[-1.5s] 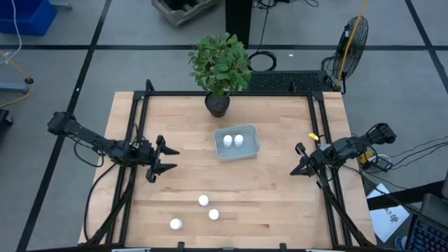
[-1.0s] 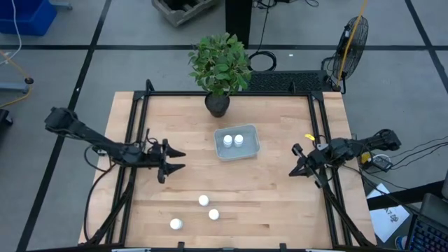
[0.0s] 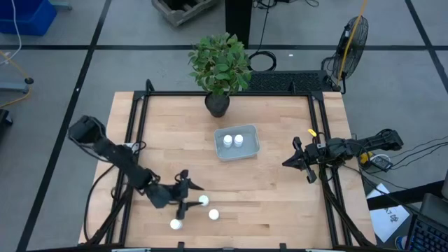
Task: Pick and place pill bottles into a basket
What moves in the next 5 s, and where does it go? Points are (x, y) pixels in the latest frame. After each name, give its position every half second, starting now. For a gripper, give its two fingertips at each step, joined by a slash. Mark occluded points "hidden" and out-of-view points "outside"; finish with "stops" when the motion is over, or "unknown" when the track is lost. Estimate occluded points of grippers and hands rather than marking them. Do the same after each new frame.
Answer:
white pill bottle: (204, 200) (204, 200) (204, 200) (204, 199) (204, 199) (205, 198) (206, 195) (212, 185) (214, 182) stops
robot's left gripper: (204, 190)/(203, 202) (205, 194)/(205, 207) (204, 189)/(205, 206) (203, 189)/(204, 206) (204, 191)/(206, 205) (206, 191)/(207, 201) (209, 189)/(210, 198) (214, 179)/(215, 187) (216, 176)/(218, 185) stops

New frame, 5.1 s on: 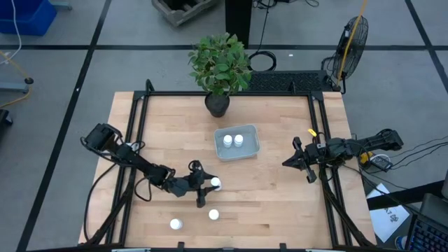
white pill bottle: (216, 183) (223, 174) (230, 165) (237, 155) (241, 152) stops
robot's left gripper: (218, 177)/(219, 186) (220, 175)/(222, 183) (227, 168)/(229, 177) (238, 149)/(240, 158) (241, 141)/(244, 148) (246, 143)/(249, 150) (247, 144)/(249, 149) (241, 139)/(244, 146) (214, 168)/(216, 177) (205, 190)/(205, 202) (215, 200)/(215, 221)

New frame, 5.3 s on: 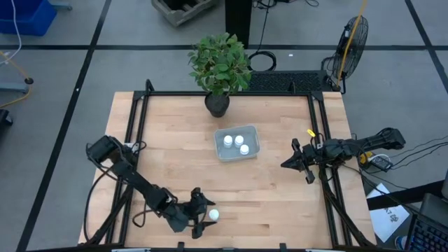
white pill bottle: (214, 214) (214, 214) (216, 214) (225, 197) (232, 178) (234, 156) (234, 148) (234, 150) stops
robot's left gripper: (215, 204)/(217, 222) (216, 207)/(218, 221) (218, 208)/(219, 216) (227, 191)/(228, 199) (235, 173)/(236, 181) (234, 147)/(236, 154) (235, 144)/(237, 150) (235, 146)/(237, 152) (234, 145)/(238, 155) (233, 144)/(236, 155) (200, 183)/(199, 196)

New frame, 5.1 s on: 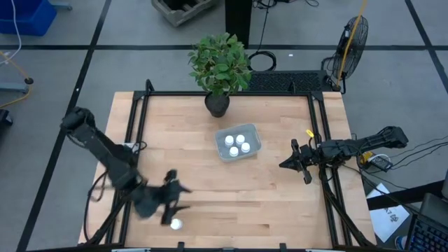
white pill bottle: (176, 224) (176, 224) (176, 224) (176, 223) (176, 222) (176, 221) (192, 197) (218, 162) (222, 148) (224, 143) (224, 144)
robot's left gripper: (193, 191)/(192, 205) (180, 215)/(180, 229) (178, 220)/(178, 233) (177, 215)/(178, 228) (179, 214)/(180, 227) (180, 216)/(181, 225) (196, 190)/(198, 199) (221, 156)/(223, 165) (225, 134)/(228, 142) (228, 140)/(230, 148) (226, 140)/(228, 148)

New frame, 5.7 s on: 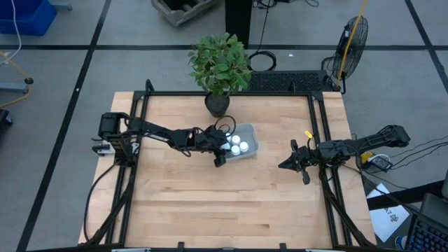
robot's left gripper: (227, 143)/(229, 150) (227, 141)/(231, 151) (227, 138)/(230, 147) (226, 159)/(226, 160) (205, 171)/(205, 172) (187, 164)/(187, 167) (179, 158)/(179, 161) (174, 151)/(174, 154) (176, 148)/(176, 150) stops
robot's right gripper: (279, 167)/(279, 167) (279, 167)/(279, 167) (279, 167)/(279, 167) (280, 169)/(280, 169) (284, 172)/(284, 172) (287, 166)/(287, 166) (289, 160)/(289, 160) (286, 157)/(286, 157) (282, 152)/(282, 152) stops

